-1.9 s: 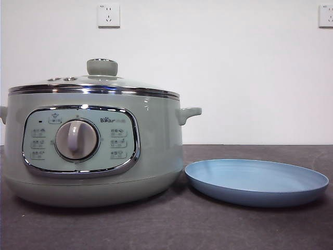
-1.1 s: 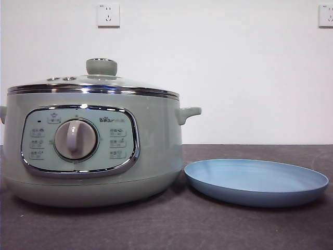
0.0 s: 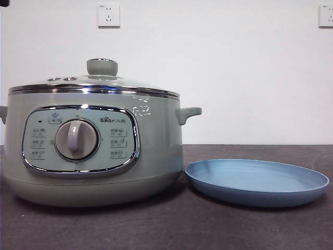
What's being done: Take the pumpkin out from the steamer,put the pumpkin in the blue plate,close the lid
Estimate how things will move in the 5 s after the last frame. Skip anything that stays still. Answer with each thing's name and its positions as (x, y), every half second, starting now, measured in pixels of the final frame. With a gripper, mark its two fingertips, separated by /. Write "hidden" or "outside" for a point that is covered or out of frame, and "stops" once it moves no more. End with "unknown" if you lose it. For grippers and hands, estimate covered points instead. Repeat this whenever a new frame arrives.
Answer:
glass steamer lid with knob: (95, 83) (95, 83) (95, 83) (95, 83) (95, 83) (95, 83) (95, 83) (88, 54) (61, 1) hidden hidden
left gripper: (9, 4)/(8, 0) (15, 9)/(16, 4) (32, 8)/(41, 1) (71, 29)/(98, 10) (96, 62)/(125, 53) (95, 72)/(119, 67) (95, 74)/(118, 70) (85, 39)/(109, 35) outside outside outside
right gripper: outside (328, 5)/(328, 10) outside outside outside outside outside (320, 0)/(327, 24) (250, 0)/(276, 28) (133, 14)/(174, 54) (82, 112)/(119, 111)

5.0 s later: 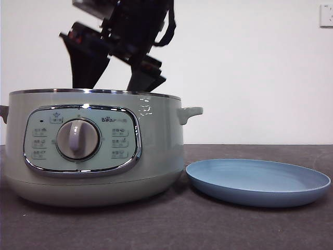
glass steamer lid with knob: hidden hidden hidden hidden hidden hidden (44, 3) (73, 42) (93, 78) (95, 83) (96, 83)
small orange pumpkin: hidden (118, 90) (210, 64) (269, 95) (256, 147) (255, 165) (257, 168) stops
left gripper: outside outside outside outside outside outside outside (75, 26)/(99, 26) (93, 67)/(116, 64) (95, 72)/(120, 69) (75, 42)/(104, 32)
right gripper: (82, 112)/(119, 112) (88, 103)/(127, 99) (183, 70)/(226, 63) (241, 101)/(287, 93) (228, 153)/(274, 147) (226, 170)/(274, 165) (221, 120)/(269, 122) (233, 32)/(280, 45) (242, 19)/(290, 33) (243, 19)/(290, 33) (261, 9)/(303, 22)

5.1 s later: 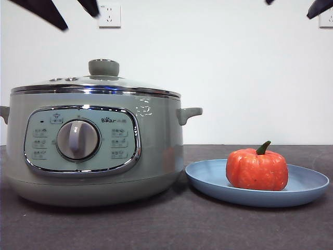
right gripper: (268, 4)/(309, 18) (283, 1)/(309, 8) (299, 0)/(309, 10) (312, 15)/(314, 23) (315, 23)/(317, 28) (315, 24)/(317, 30) (315, 24)/(317, 30) (315, 24)/(317, 30) (315, 24)/(317, 30) (315, 24)/(317, 30) outside

